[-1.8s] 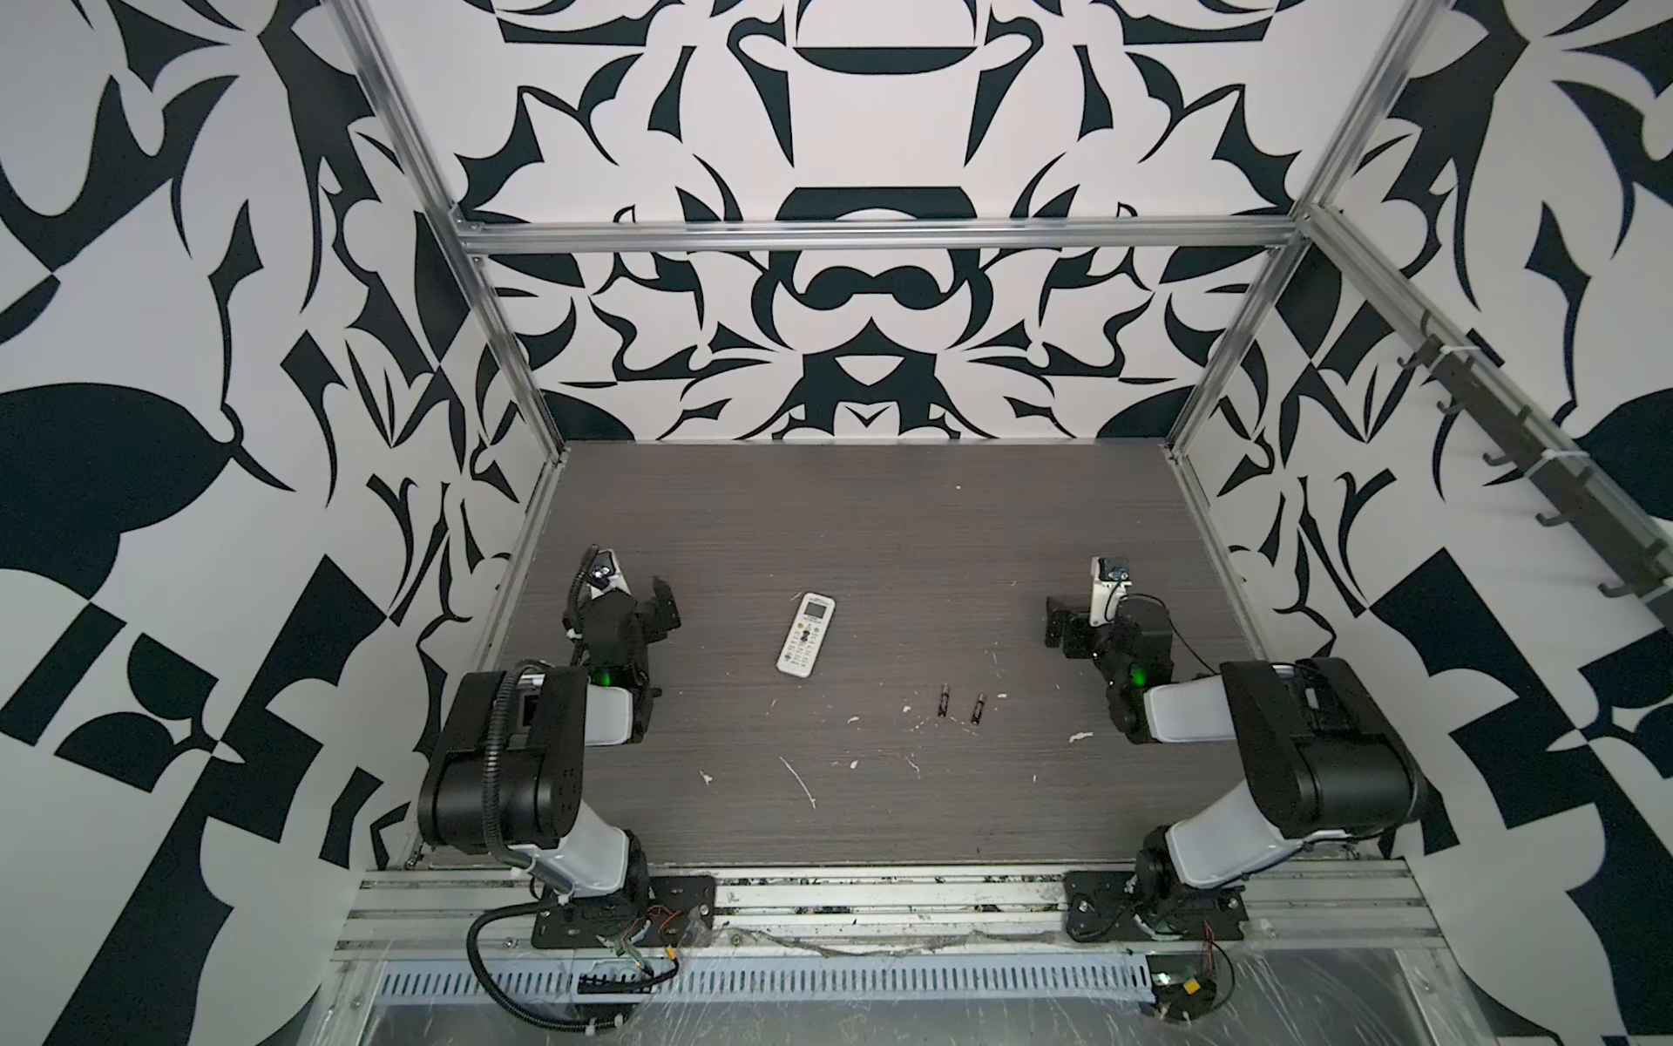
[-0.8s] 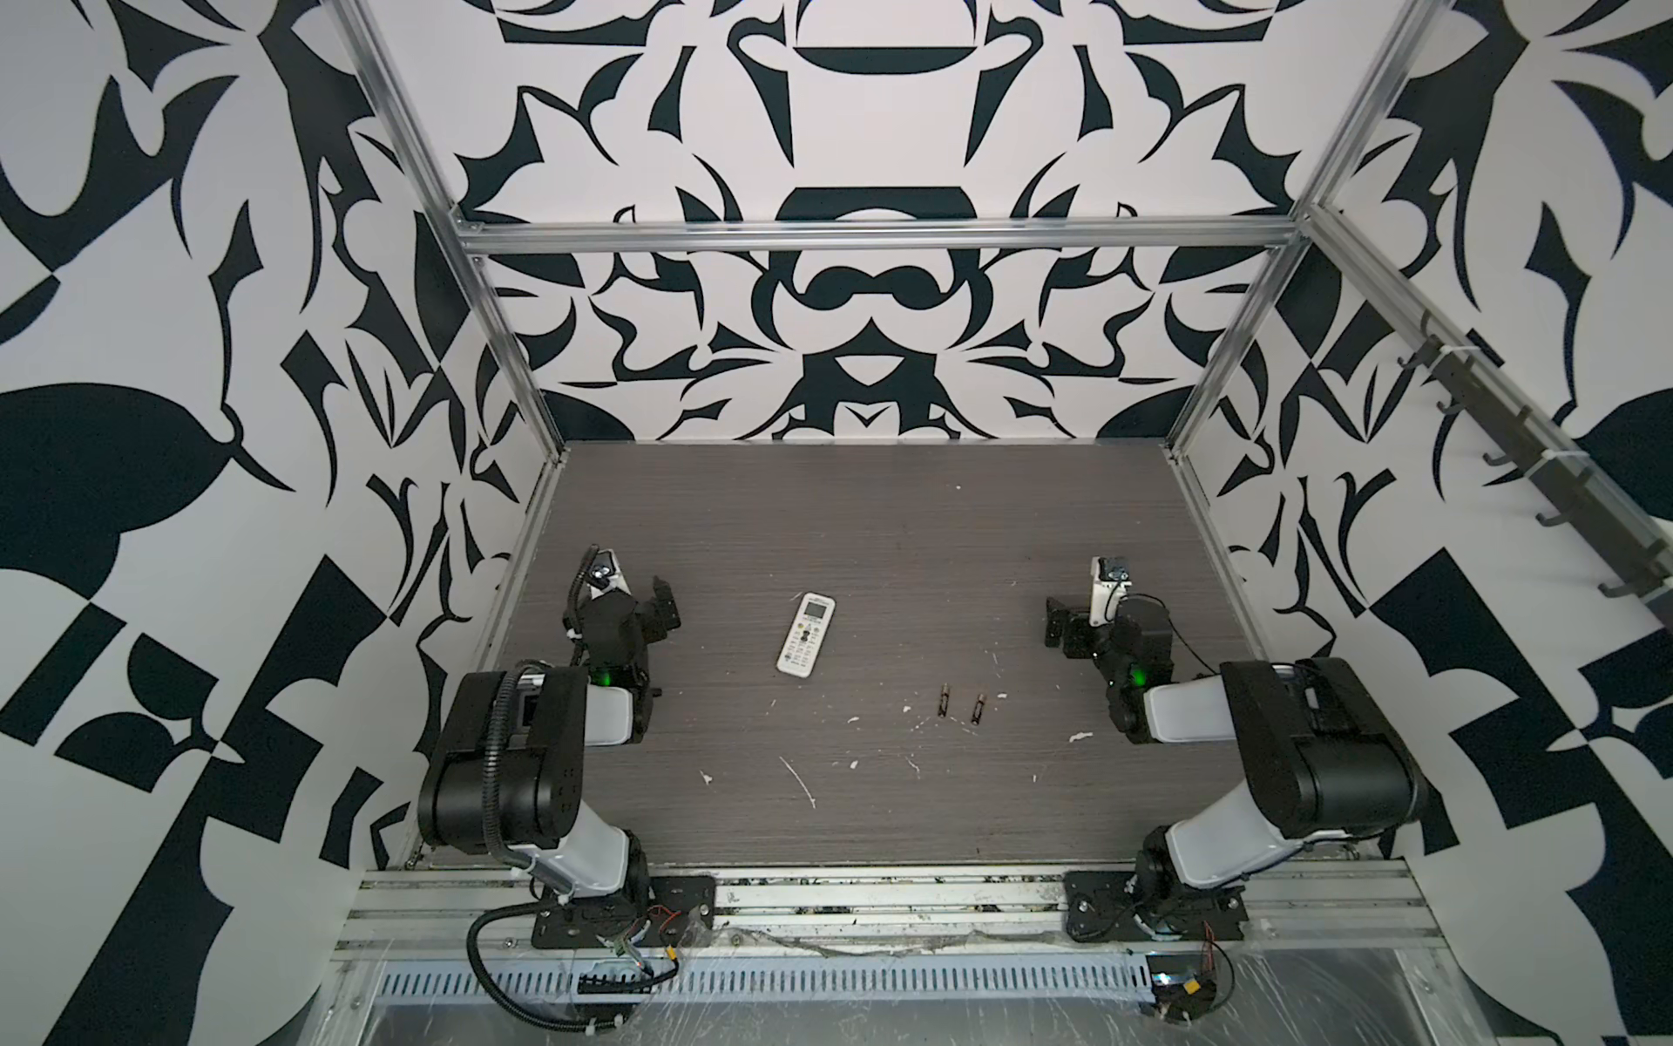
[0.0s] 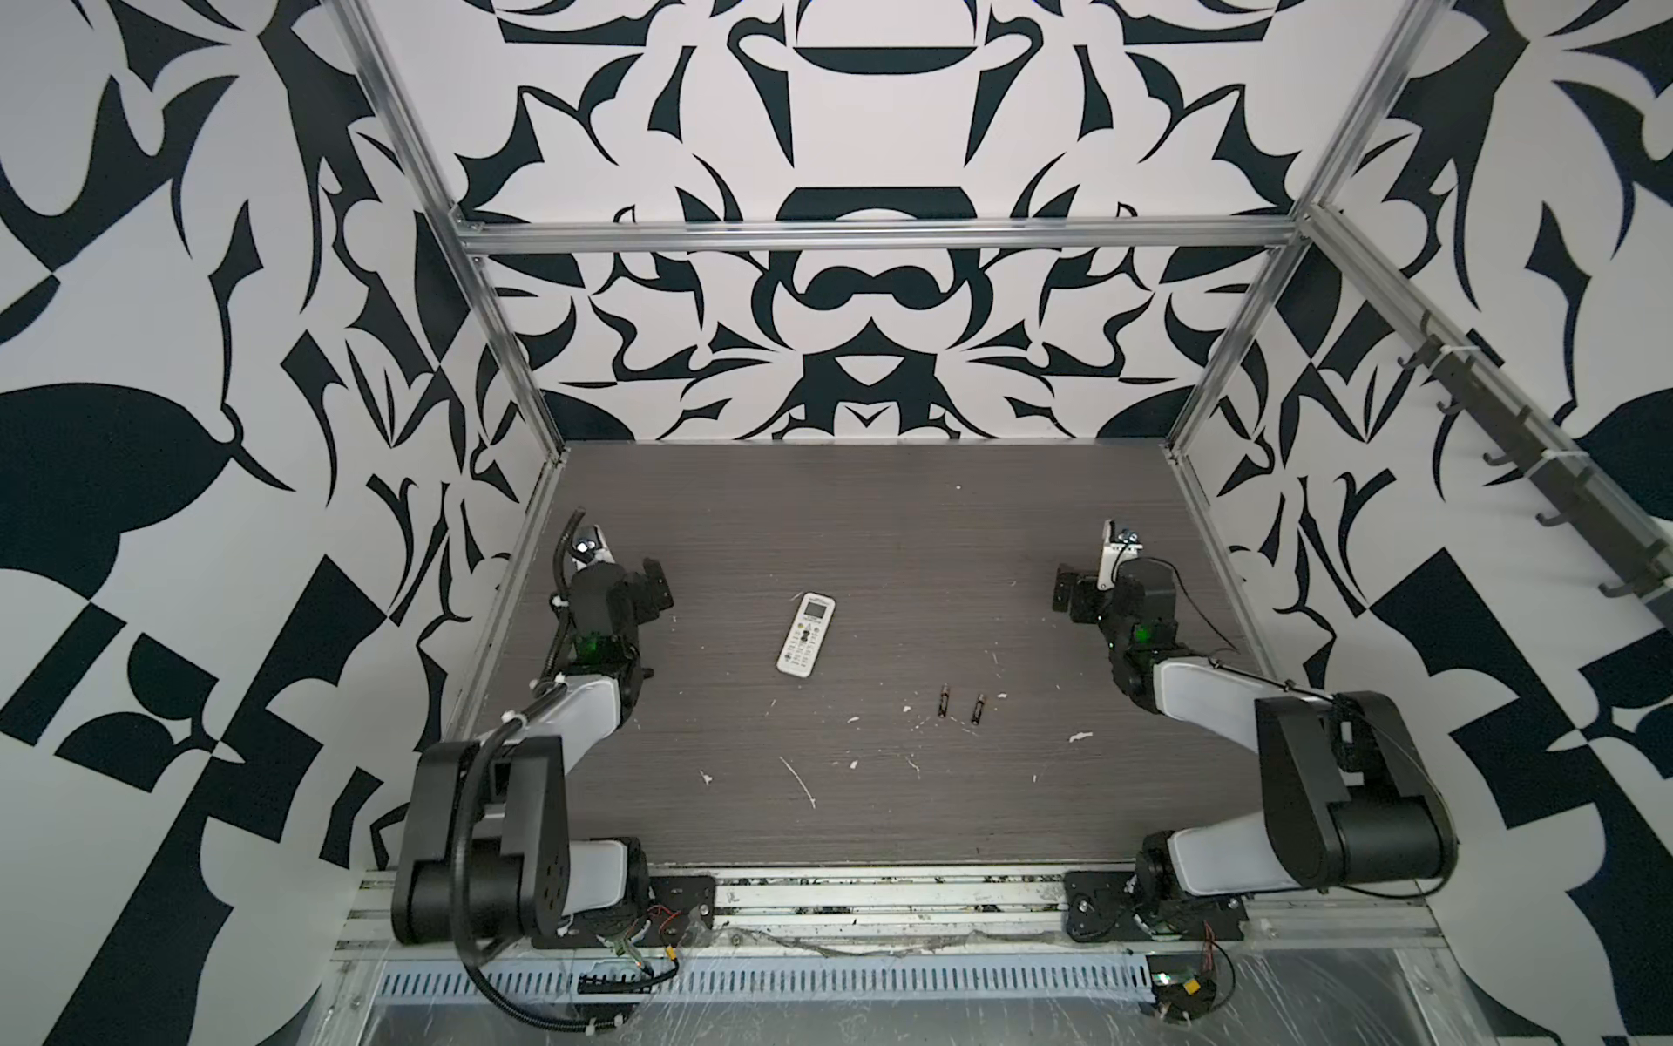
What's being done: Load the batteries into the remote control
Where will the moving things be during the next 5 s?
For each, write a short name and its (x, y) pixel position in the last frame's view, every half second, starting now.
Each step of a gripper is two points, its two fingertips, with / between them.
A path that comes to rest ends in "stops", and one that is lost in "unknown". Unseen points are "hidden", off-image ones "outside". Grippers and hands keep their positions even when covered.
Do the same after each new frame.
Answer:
white remote control: (805, 633) (805, 633) (805, 633) (805, 633) (809, 634) (817, 621) (827, 607) (840, 602) (846, 575) (851, 543) (853, 539)
robot's left gripper: (579, 581)/(645, 560) (683, 580)/(745, 557) (778, 604)/(842, 599) (786, 621)/(843, 622) (800, 619)/(835, 622) (806, 623)/(838, 623) (828, 574)/(848, 564) (849, 582)/(854, 572) (857, 548)/(854, 537) (858, 509)/(853, 500) (862, 513)/(859, 504)
robot's right gripper: (1063, 567)/(1129, 570) (1023, 524)/(1088, 532) (984, 590)/(1045, 590) (974, 607)/(1029, 606) (970, 609)/(1026, 609) (957, 607)/(1011, 602) (896, 618)/(938, 571) (876, 640)/(914, 575) (879, 605)/(927, 560) (858, 575)/(894, 560) (835, 574)/(855, 567)

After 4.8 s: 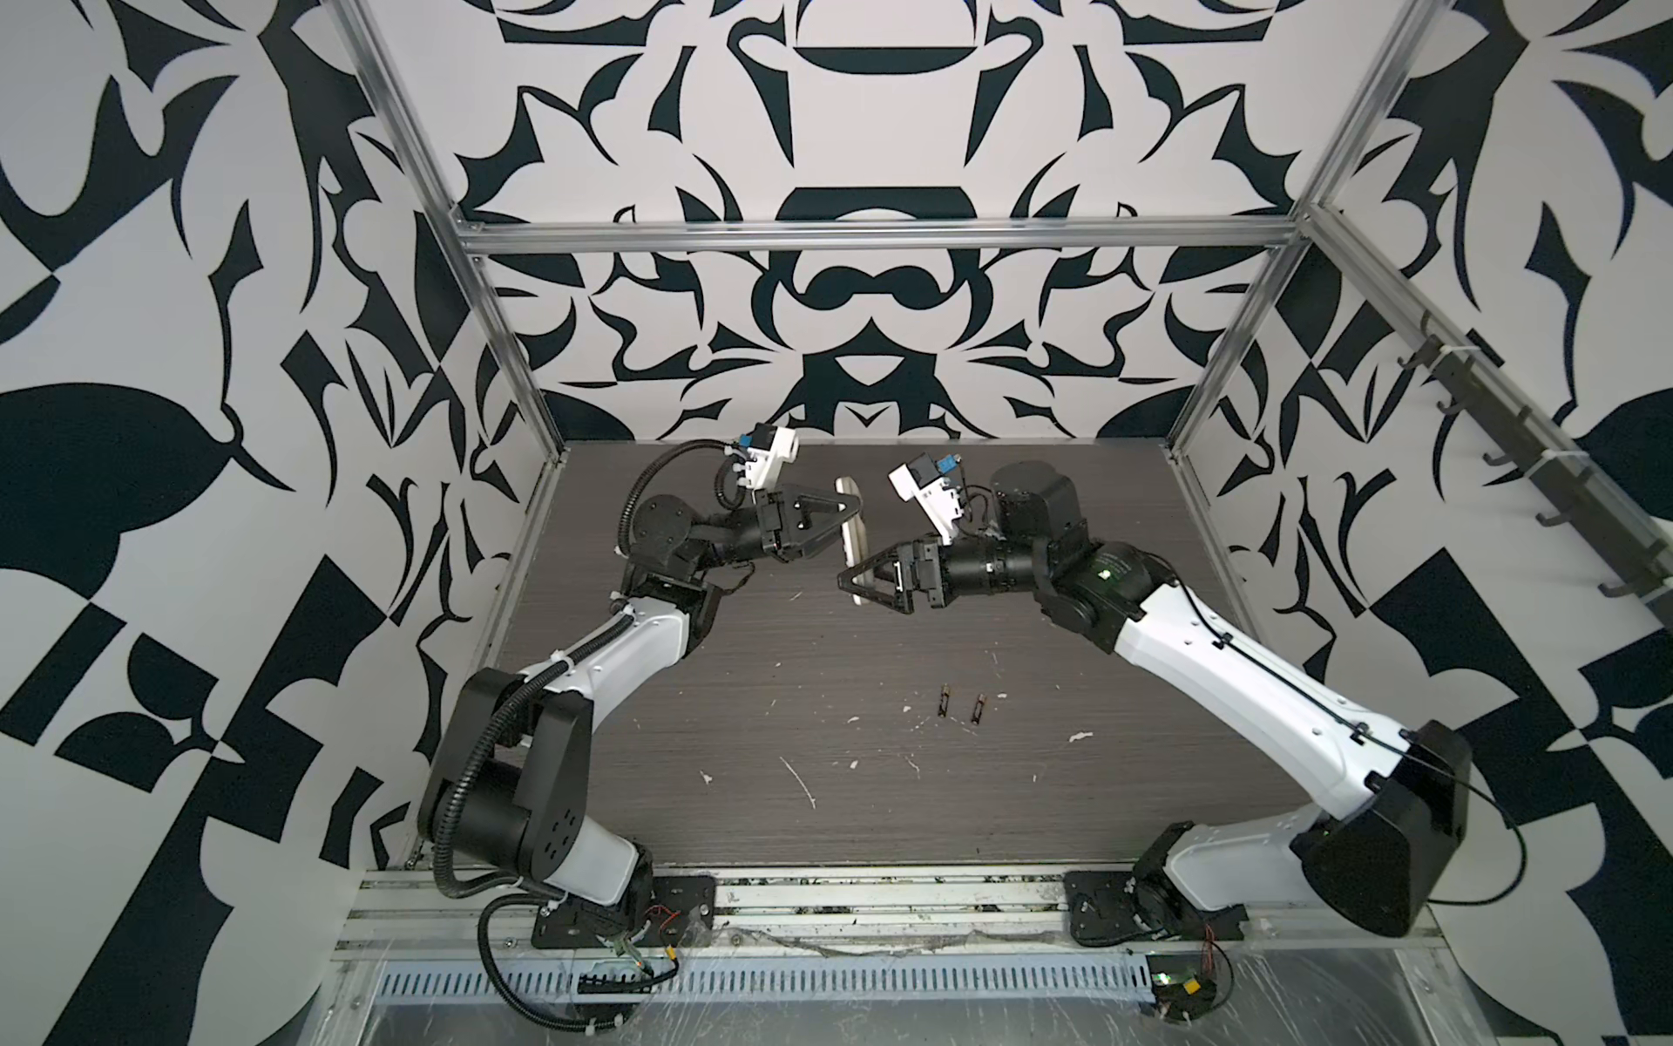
white remote control: (852, 541) (855, 536) (855, 531) (857, 528) (884, 526) (895, 526) (897, 527) (899, 528) (895, 528) (879, 532) (842, 556)
robot's left gripper: (862, 513)/(858, 503) (863, 508)/(860, 499) (863, 501)/(859, 494) (863, 500)/(860, 487) (833, 487)/(868, 477) (857, 514)/(898, 507) (870, 498)/(902, 492) (888, 485)/(913, 480) (895, 482)/(908, 480) (865, 482)/(877, 479) (858, 522)/(868, 519)
robot's right gripper: (841, 579)/(869, 568) (839, 565)/(853, 561) (843, 555)/(852, 555) (848, 553)/(858, 551) (881, 547)/(907, 532) (886, 547)/(916, 530) (882, 551)/(911, 534) (881, 551)/(911, 535) (881, 553)/(911, 536) (866, 583)/(914, 535) (897, 620)/(930, 559)

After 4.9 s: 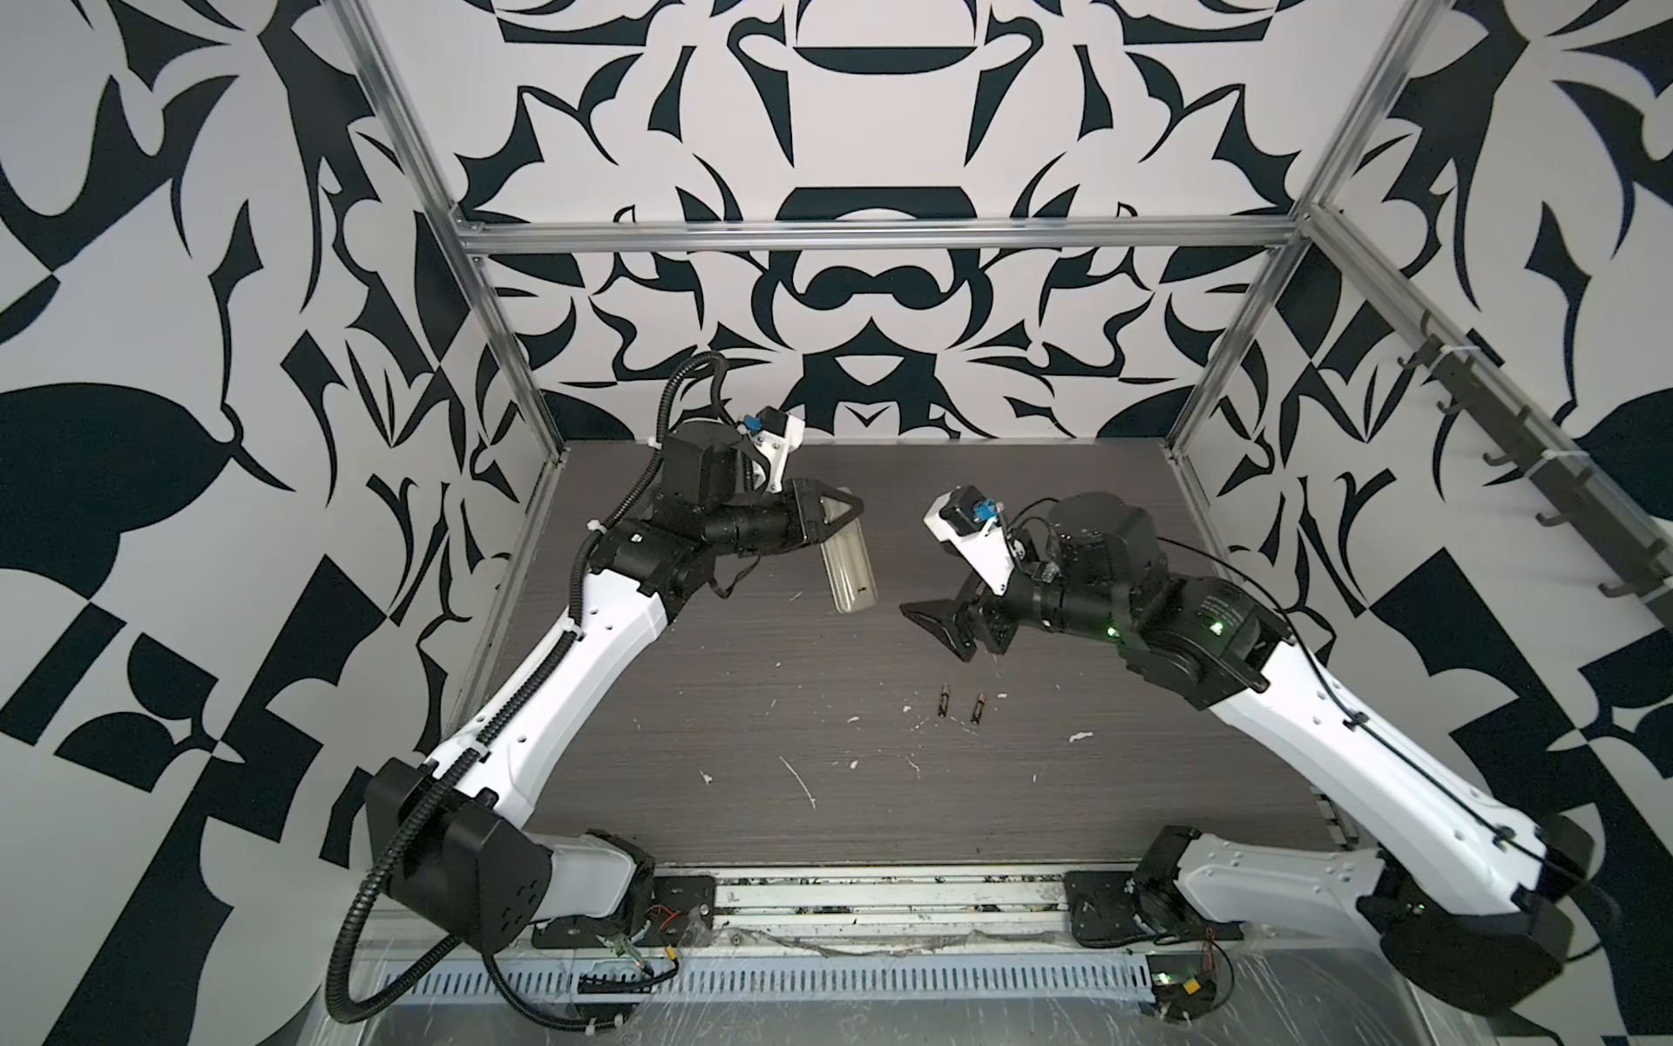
white remote control: (842, 549) (844, 586) (842, 596) (842, 596) (842, 599) (842, 601) (839, 598) (834, 596) (835, 603) (836, 613) (833, 620)
robot's left gripper: (853, 512)/(863, 508) (856, 544)/(865, 541) (856, 555)/(866, 552) (857, 559)/(866, 555) (858, 565)/(867, 561) (859, 565)/(867, 560) (859, 562)/(867, 557) (853, 555)/(861, 550) (852, 566)/(860, 560) (856, 581)/(862, 576) (854, 585)/(861, 581)
robot's right gripper: (902, 609)/(940, 548) (871, 646)/(894, 584) (860, 632)/(885, 572) (849, 638)/(873, 574) (847, 638)/(870, 572) (847, 645)/(873, 570) (848, 637)/(874, 562) (845, 628)/(868, 555) (839, 609)/(867, 535) (842, 660)/(867, 568) (836, 673)/(855, 582)

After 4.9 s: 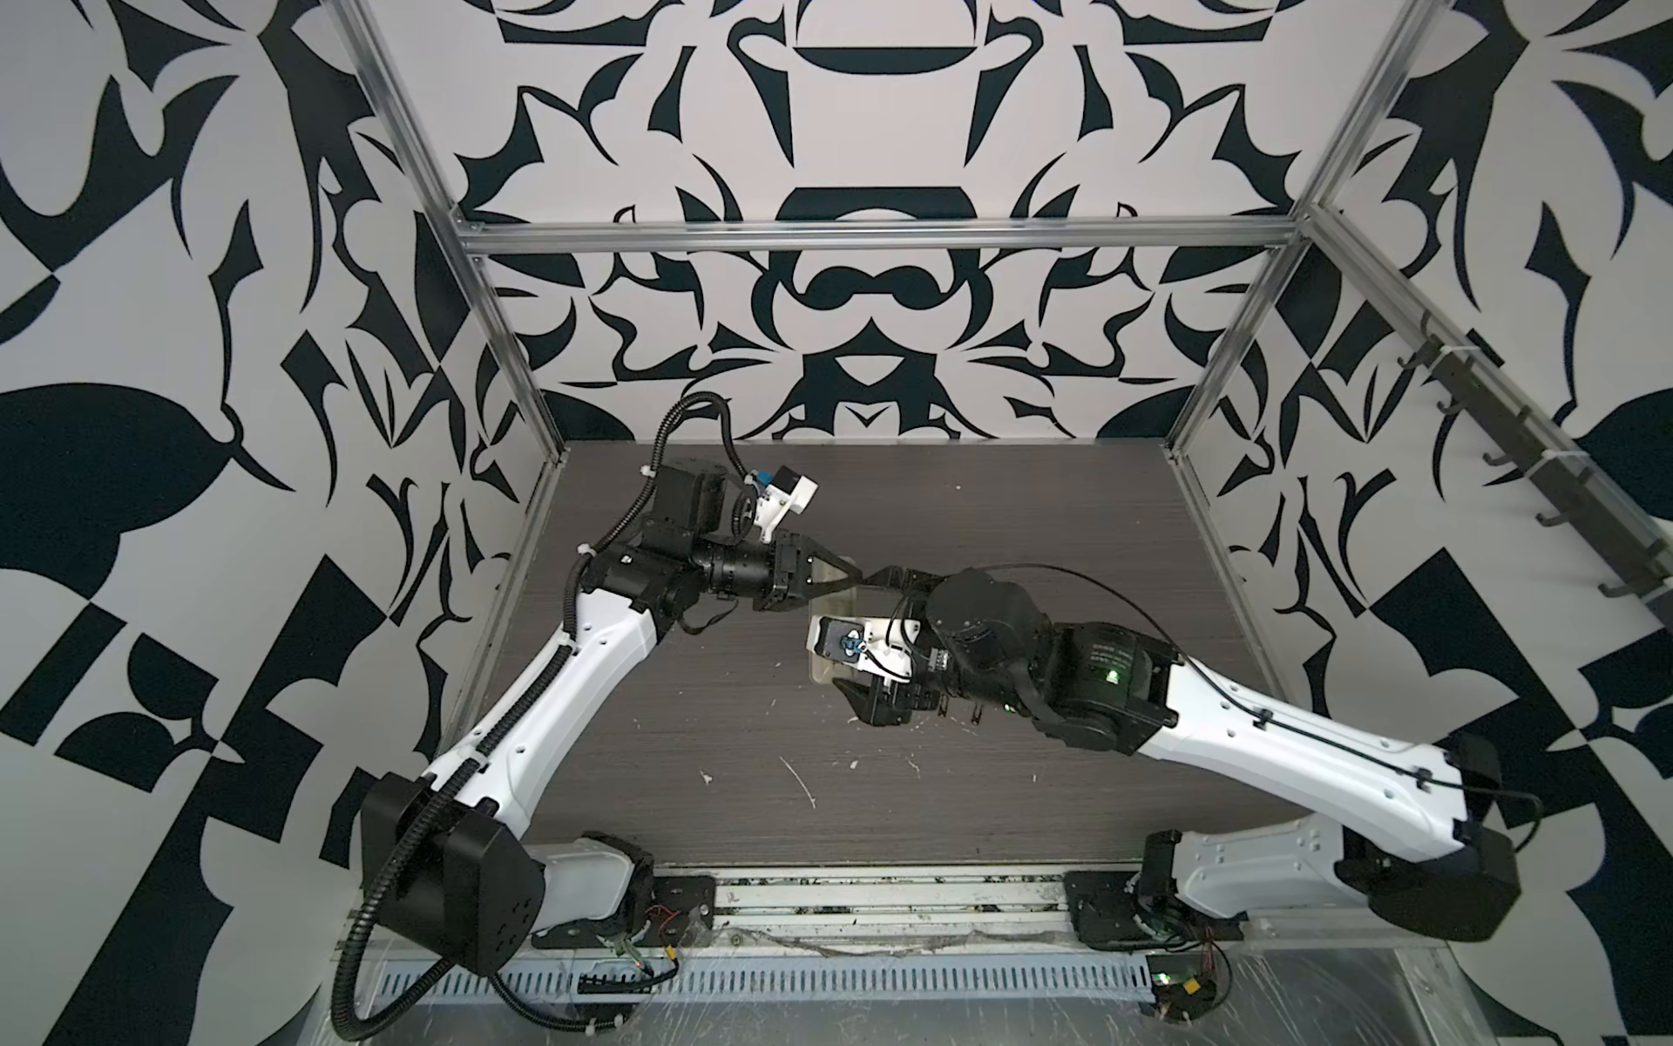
robot's right gripper: (838, 674)/(857, 583) (836, 662)/(858, 573) (831, 671)/(848, 578) (827, 666)/(842, 575) (825, 652)/(834, 566) (825, 650)/(834, 565) (826, 649)/(836, 564) (826, 648)/(839, 563) stops

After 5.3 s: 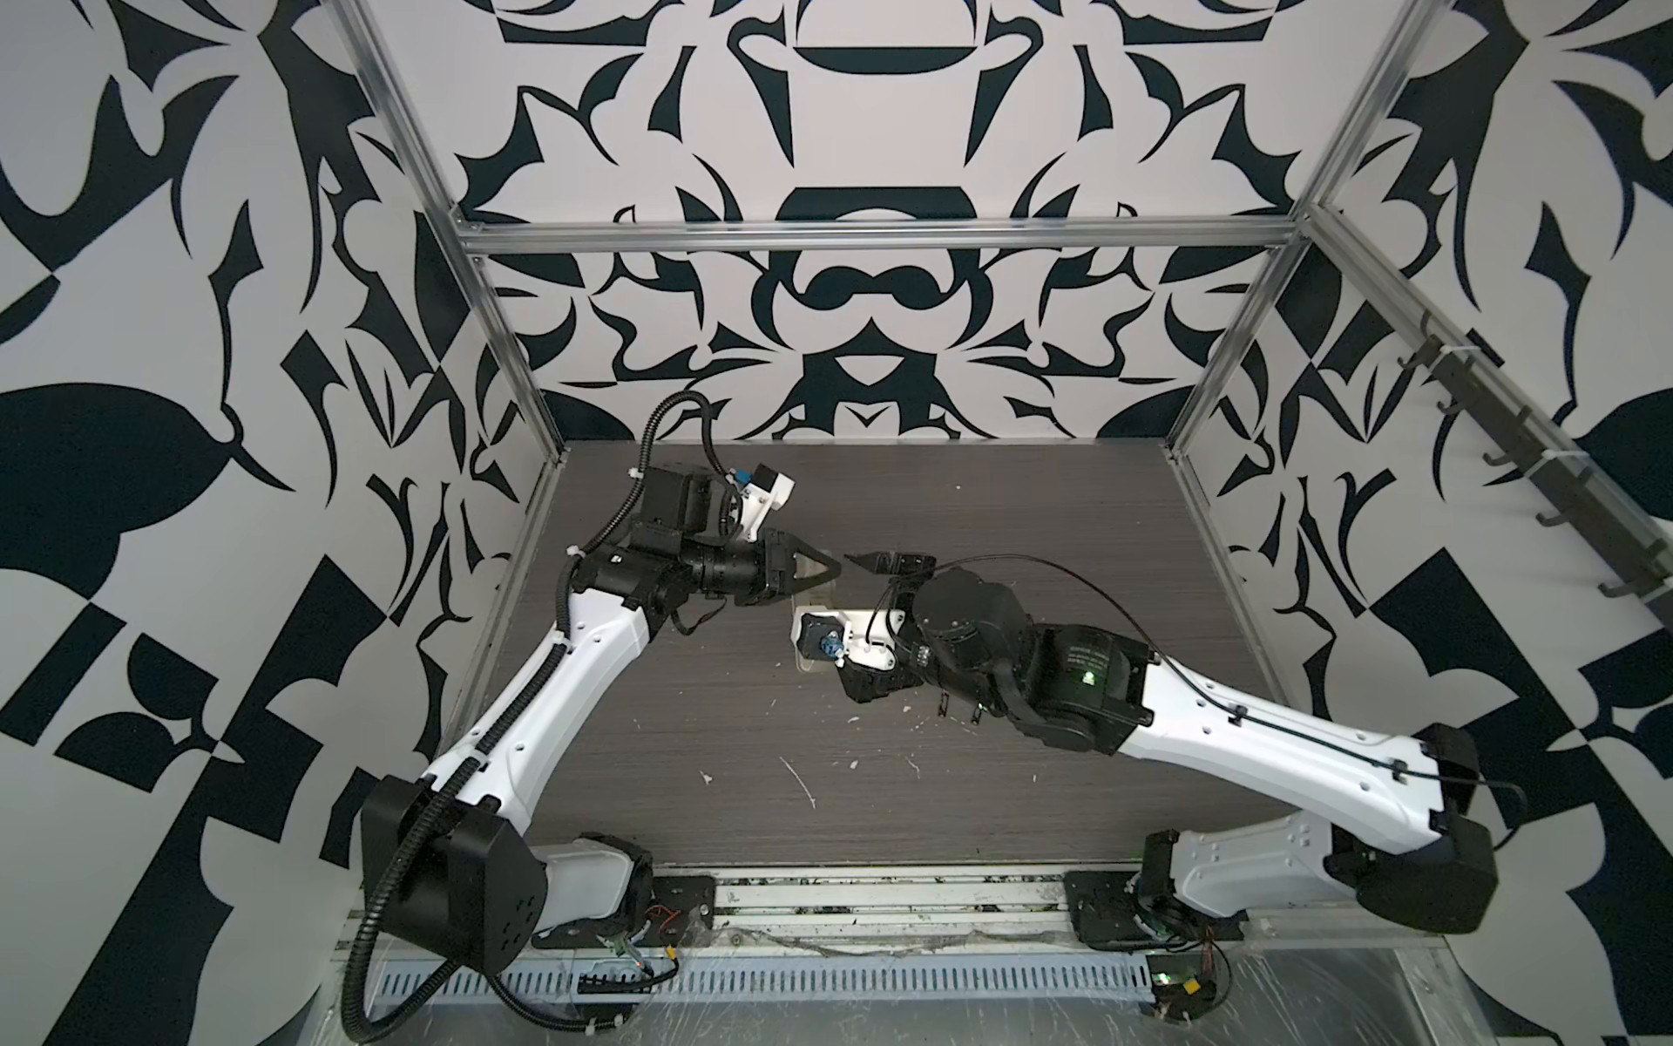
robot's left gripper: (833, 577)/(842, 573) (827, 579)/(835, 574) (830, 579)/(837, 573) (829, 578)/(836, 572) (827, 578)/(834, 572) (825, 574)/(831, 568) (814, 565)/(822, 558) (788, 554)/(798, 547) (788, 568)/(798, 561) (795, 573)/(806, 566) (801, 571)/(812, 564)
robot's right gripper: (833, 638)/(851, 553) (829, 639)/(849, 555) (826, 642)/(847, 558) (826, 645)/(847, 559) (826, 647)/(847, 561) (830, 651)/(852, 566) (833, 623)/(879, 545) (831, 597)/(887, 567) (814, 634)/(863, 611) (805, 640)/(846, 621) (803, 642)/(837, 628)

